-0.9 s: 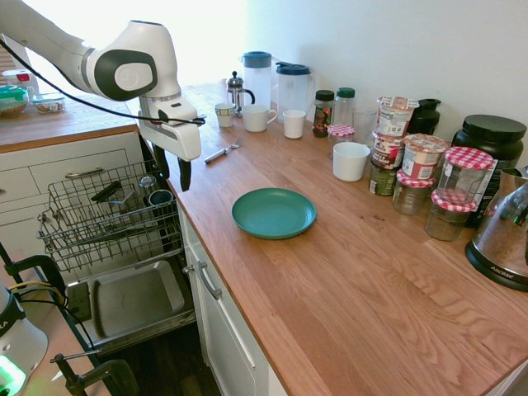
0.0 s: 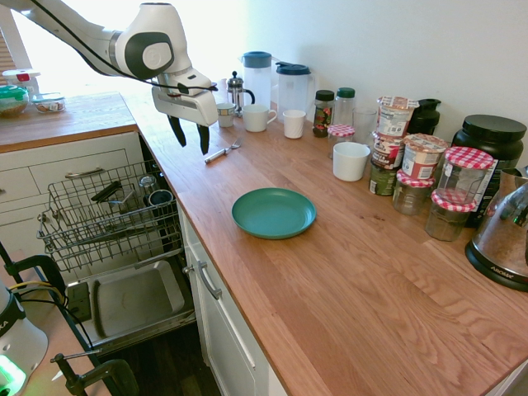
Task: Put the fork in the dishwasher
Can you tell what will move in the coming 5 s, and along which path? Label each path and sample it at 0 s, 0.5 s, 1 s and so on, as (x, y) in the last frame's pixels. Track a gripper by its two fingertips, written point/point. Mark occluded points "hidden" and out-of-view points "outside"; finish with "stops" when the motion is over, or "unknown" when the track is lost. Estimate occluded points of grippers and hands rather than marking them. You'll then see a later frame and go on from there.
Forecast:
silver fork: (223, 152) (223, 152) (223, 152) (223, 152) (223, 152) (223, 152) (223, 152) (223, 152) (208, 141) (189, 131) (172, 133)
gripper: (206, 152)/(186, 145) (222, 141)/(202, 138) (232, 144)/(212, 141) (237, 149)/(217, 146) (236, 151)/(216, 148) (235, 152)/(216, 149) (228, 152)/(218, 150) (225, 152)/(221, 151) (224, 140)/(223, 140) (189, 130)/(188, 129) (161, 127)/(161, 127)

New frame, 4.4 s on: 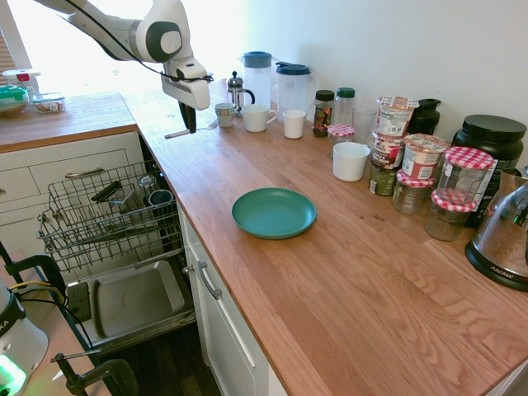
silver fork: (192, 130) (176, 133) (159, 135) (141, 139) (106, 164) (96, 188) (99, 207) (106, 221) (111, 231) stops
gripper: (197, 131)/(196, 130) (162, 128)/(162, 127) (163, 127)/(162, 127) (137, 139)/(136, 139) (102, 162)/(101, 162) (90, 188)/(89, 187) (99, 207)/(99, 206) (106, 220)/(105, 219) (110, 227)/(110, 227) (112, 230)/(112, 227) (110, 216)/(108, 208)

